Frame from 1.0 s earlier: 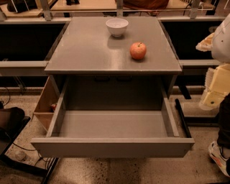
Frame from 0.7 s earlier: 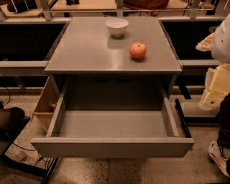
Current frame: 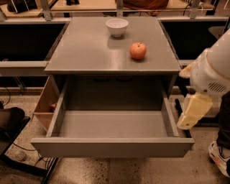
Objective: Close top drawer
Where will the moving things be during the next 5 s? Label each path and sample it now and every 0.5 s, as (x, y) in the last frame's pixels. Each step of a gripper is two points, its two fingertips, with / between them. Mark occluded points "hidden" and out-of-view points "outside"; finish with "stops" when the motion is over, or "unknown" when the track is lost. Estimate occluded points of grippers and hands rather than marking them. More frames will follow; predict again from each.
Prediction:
grey top drawer: (113, 117) (113, 117) (113, 117) (113, 117) (113, 117) (113, 117) (113, 117) (113, 116) (113, 112) (113, 107) (113, 102)
robot gripper with yellow fingers: (180, 74)/(180, 126) (165, 116)/(163, 143) (153, 155)/(150, 167) (148, 166)/(144, 177) (142, 165)/(138, 176) (138, 159)/(134, 170) (136, 156)/(132, 167) (135, 153)/(132, 164) (134, 147)/(132, 157) (134, 142)/(131, 152) (132, 137)/(129, 146)

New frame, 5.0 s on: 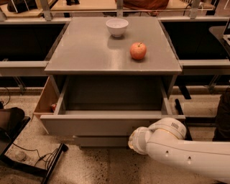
grey top drawer: (113, 102) (113, 99) (113, 94) (113, 90) (113, 88) (113, 86) (113, 86) (113, 83) stops
robot gripper with yellow fingers: (132, 137)/(129, 146) (129, 128)/(126, 136) (127, 121)/(124, 129) (124, 114)/(121, 122) (123, 111)/(120, 118) (122, 110)/(119, 117) (122, 110)/(119, 117) (122, 104)/(119, 129) (122, 101)/(119, 133) (123, 103)/(119, 125) (128, 105)/(126, 121)

